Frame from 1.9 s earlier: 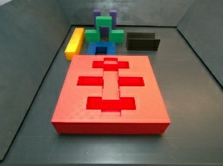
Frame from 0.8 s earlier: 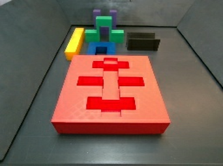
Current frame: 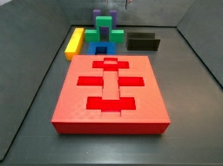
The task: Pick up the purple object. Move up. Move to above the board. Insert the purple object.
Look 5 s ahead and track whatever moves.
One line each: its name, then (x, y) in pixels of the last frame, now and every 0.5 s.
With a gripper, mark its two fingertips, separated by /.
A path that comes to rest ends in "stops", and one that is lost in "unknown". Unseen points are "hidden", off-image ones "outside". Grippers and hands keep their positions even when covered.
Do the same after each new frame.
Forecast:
purple U-shaped block: (105, 23) (105, 23) (106, 22) (107, 21) (107, 21) (107, 21) (107, 11) (108, 5) hidden hidden hidden
gripper: (126, 7)/(107, 6) (124, 14)/(106, 13) (124, 18)/(106, 17) (120, 18)/(112, 17) (119, 18)/(111, 17) (119, 18)/(111, 17) (120, 10)/(112, 9) outside outside outside outside

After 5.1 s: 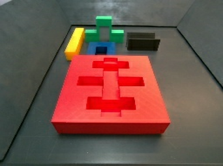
purple U-shaped block: hidden (87, 0) (103, 15) (120, 60) (110, 66) (110, 75) (112, 79) (114, 83) (114, 83) (110, 87) (106, 87)
gripper: outside outside (140, 0)/(114, 1) (153, 46)/(129, 48) (140, 53)/(117, 57) (142, 64)/(118, 67) (147, 71)/(125, 74) (143, 73)/(122, 76) (142, 73)/(122, 76) (139, 80)/(119, 81) (133, 76)/(113, 78)

